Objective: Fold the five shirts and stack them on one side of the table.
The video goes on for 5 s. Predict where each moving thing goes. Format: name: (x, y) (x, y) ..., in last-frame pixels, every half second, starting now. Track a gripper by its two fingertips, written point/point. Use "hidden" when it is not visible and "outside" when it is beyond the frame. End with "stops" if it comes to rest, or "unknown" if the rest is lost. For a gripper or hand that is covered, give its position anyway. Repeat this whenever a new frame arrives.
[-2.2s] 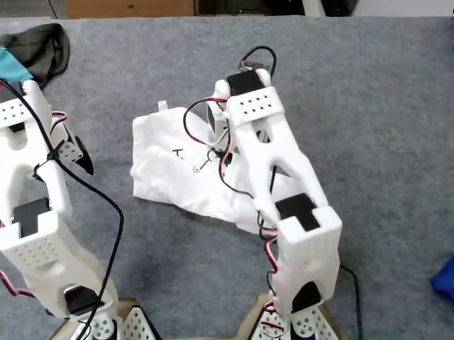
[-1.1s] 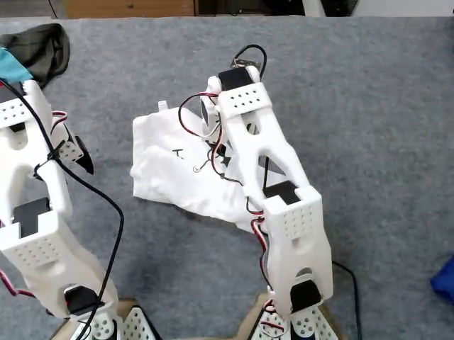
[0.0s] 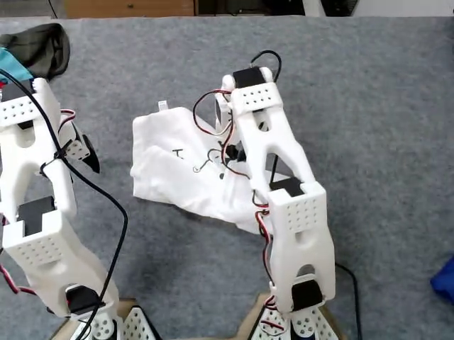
white printed T-shirt: (211, 172) (214, 169) (215, 169) (215, 169) (216, 169) (216, 168) (214, 169) (214, 170) (210, 167) (198, 147) (183, 119)
left gripper: (99, 173)/(70, 183) (102, 151)/(74, 162) (132, 124)/(105, 134) (136, 128)/(110, 138) (148, 134)/(123, 142) (148, 131)/(125, 139) (134, 133)/(123, 138) (128, 135)/(123, 138) (121, 123)/(116, 126) (101, 102)/(96, 105) (77, 80)/(71, 83)
right gripper: (233, 157)/(240, 159) (254, 127)/(260, 128) (260, 120)/(267, 121) (261, 120)/(268, 121) (265, 119)/(272, 120) (265, 119)/(272, 120) (265, 119)/(272, 120) (265, 119)/(272, 120) (265, 119)/(272, 120) (270, 92)/(277, 93) (277, 55)/(284, 55)

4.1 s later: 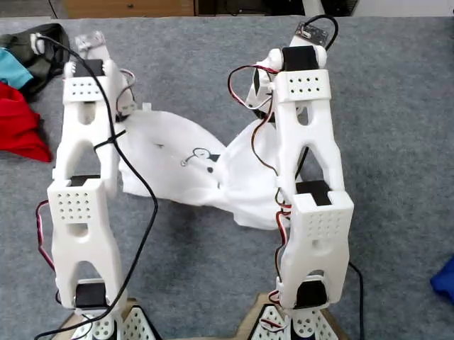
white printed T-shirt: (209, 166) (194, 139) (179, 112) (165, 85) (182, 106) (200, 124) (215, 134) (222, 140) (226, 141) stops
left gripper: (119, 119)/(113, 121) (95, 96)/(89, 99) (71, 74)/(65, 77) (47, 51)/(40, 55) (63, 98)/(57, 101) (90, 140)/(84, 142) (122, 178)/(116, 178) (137, 200)/(125, 201) (151, 196)/(125, 201) (95, 183)/(65, 193) (67, 188)/(34, 208)
right gripper: (265, 119)/(272, 120) (272, 82)/(279, 83) (279, 45)/(286, 45) (286, 8)/(293, 7) (289, 14)/(297, 13) (304, 35)/(311, 35) (324, 85)/(331, 86) (328, 128)/(336, 131) (333, 152)/(343, 155) (252, 119)/(267, 121) (169, 122)/(186, 120)

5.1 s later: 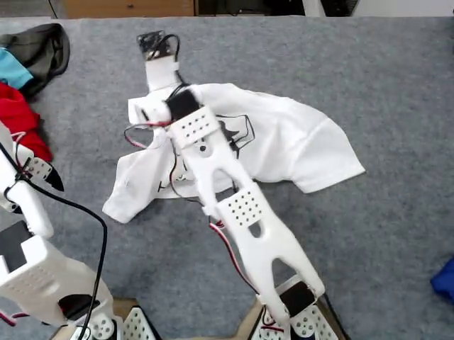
white printed T-shirt: (227, 142) (227, 142) (226, 142) (227, 142) (226, 142) (226, 142) (227, 142) (229, 141) (233, 141) (237, 143) (237, 143)
left gripper: (63, 191)/(30, 212) (65, 191)/(31, 213) (66, 191)/(32, 214) (67, 191)/(33, 214) (67, 191)/(33, 214) (67, 191)/(33, 214) (67, 191)/(33, 214) (70, 191)/(37, 213) (91, 197)/(60, 215) (117, 203)/(90, 214) (120, 187)/(92, 191)
right gripper: (153, 125)/(170, 122) (149, 128)/(165, 123) (145, 130)/(159, 125) (144, 127)/(159, 122) (144, 124)/(159, 119) (144, 130)/(156, 125) (153, 132)/(160, 129) (177, 110)/(183, 109) (204, 96)/(210, 95) (213, 93)/(219, 93) (215, 95)/(222, 95)

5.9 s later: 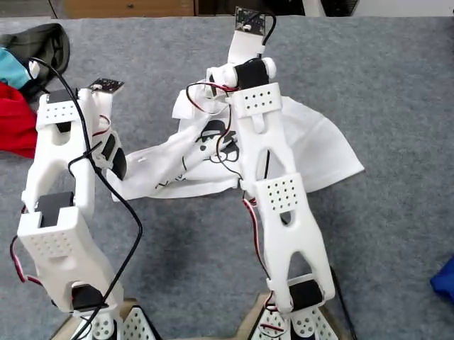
left gripper: (121, 179)/(96, 174) (119, 179)/(100, 175) (116, 178)/(104, 176) (112, 175)/(105, 174) (105, 163)/(99, 162) (94, 140)/(89, 139) (114, 170)/(108, 168) (123, 194)/(117, 191) (118, 199)/(113, 195) (109, 203)/(104, 198) (105, 205)/(100, 200)
right gripper: (218, 98)/(224, 98) (218, 98)/(224, 98) (218, 98)/(224, 98) (218, 98)/(224, 98) (218, 98)/(224, 97) (222, 93)/(228, 92) (234, 108)/(240, 107) (224, 131)/(231, 131) (200, 144)/(207, 144) (180, 144)/(193, 144) (173, 148)/(189, 147)

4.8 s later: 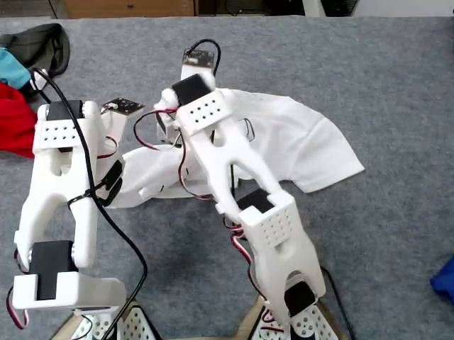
white printed T-shirt: (232, 147) (232, 147) (233, 147) (237, 145) (237, 146) (236, 146) (239, 145) (246, 143) stops
left gripper: (105, 205)/(100, 200) (105, 205)/(100, 200) (105, 205)/(100, 200) (105, 205)/(100, 200) (105, 205)/(100, 200) (105, 205)/(100, 200) (110, 201)/(105, 197) (137, 183)/(131, 181) (167, 174)/(161, 172) (160, 174)/(154, 172) (156, 174)/(150, 172)
right gripper: (172, 144)/(192, 145) (174, 152)/(185, 151) (184, 142)/(192, 142) (214, 107)/(225, 110) (204, 116)/(220, 110) (202, 129)/(214, 123) (227, 125)/(234, 122) (275, 112)/(283, 112) (292, 113)/(302, 115) (263, 127)/(279, 126) (255, 132)/(273, 129)

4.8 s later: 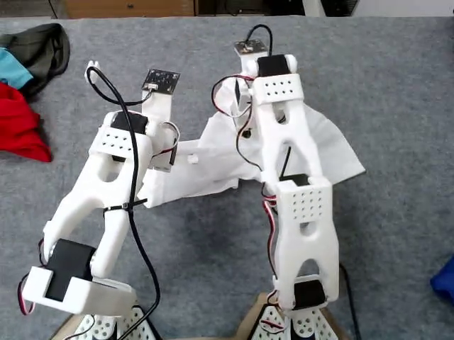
right gripper: (246, 135)/(265, 132) (268, 127)/(283, 125) (289, 118)/(301, 119) (286, 115)/(299, 117) (244, 121)/(265, 120) (244, 118)/(265, 116) (253, 111)/(273, 111) (255, 119)/(269, 119) (264, 110)/(274, 110) (273, 102)/(283, 103) (275, 103)/(287, 105)

